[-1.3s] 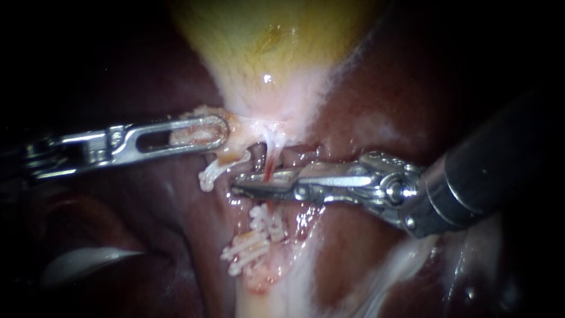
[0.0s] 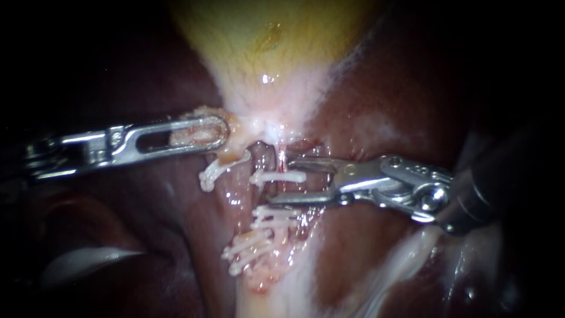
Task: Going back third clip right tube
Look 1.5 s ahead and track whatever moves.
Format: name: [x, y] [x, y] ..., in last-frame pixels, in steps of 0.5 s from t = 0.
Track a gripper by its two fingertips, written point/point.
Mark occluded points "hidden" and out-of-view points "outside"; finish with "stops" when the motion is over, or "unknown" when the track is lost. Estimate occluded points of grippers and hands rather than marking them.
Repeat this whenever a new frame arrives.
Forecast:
cut duct stump with white clip: [216, 142] [216, 142] [220, 143] [233, 147]
left gripper: [228, 130]/[224, 133] [228, 130]/[224, 133] [232, 131]/[228, 134] [248, 134]/[244, 138]
right gripper: [288, 163]/[267, 201] [320, 156]/[311, 204] [345, 151]/[345, 206] [343, 153]/[343, 208]

